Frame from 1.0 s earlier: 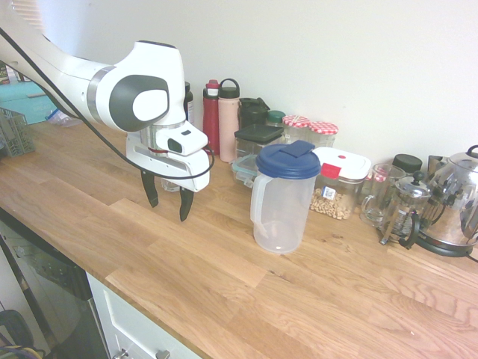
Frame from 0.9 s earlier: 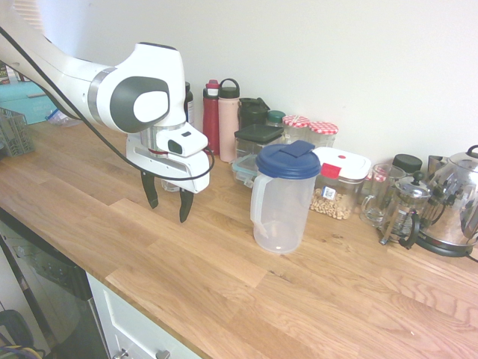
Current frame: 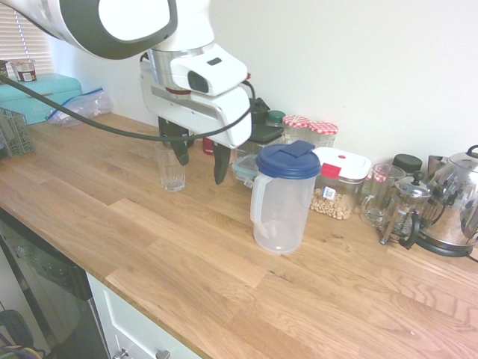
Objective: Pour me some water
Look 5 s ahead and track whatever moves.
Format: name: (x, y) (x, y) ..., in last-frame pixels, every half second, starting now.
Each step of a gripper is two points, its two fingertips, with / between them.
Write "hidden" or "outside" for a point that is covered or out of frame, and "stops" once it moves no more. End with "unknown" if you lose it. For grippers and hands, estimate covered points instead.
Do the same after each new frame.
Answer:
clear pitcher with blue lid: (284, 197) (284, 197) (284, 197) (284, 197) (284, 196) (285, 192) (230, 149) (189, 151) (185, 154) (193, 154) (195, 148)
gripper: (221, 178)/(189, 161) (270, 191)/(235, 173) (285, 203)/(251, 188) (276, 197)/(251, 186) (266, 194)/(254, 189) (267, 192)/(264, 191) (219, 141)/(216, 141) (183, 136)/(179, 136) (184, 134)/(181, 134) (192, 133)/(190, 133) (195, 126)/(193, 127)

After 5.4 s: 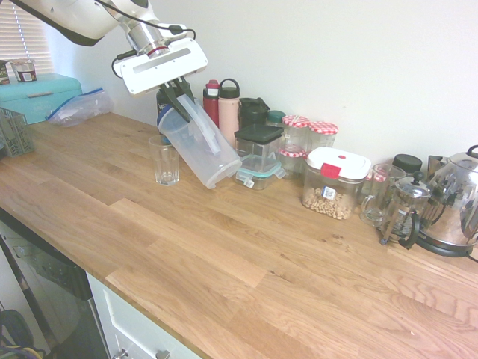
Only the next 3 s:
clear pitcher with blue lid: (196, 143) (196, 145) (207, 127) (239, 145) (272, 176) (289, 182) (285, 196)
gripper: (193, 113)/(191, 114) (191, 117)/(189, 118) (192, 104)/(190, 105) (255, 115)/(252, 116) (259, 167)/(256, 167) (273, 175)/(270, 174) (265, 190)/(262, 188)

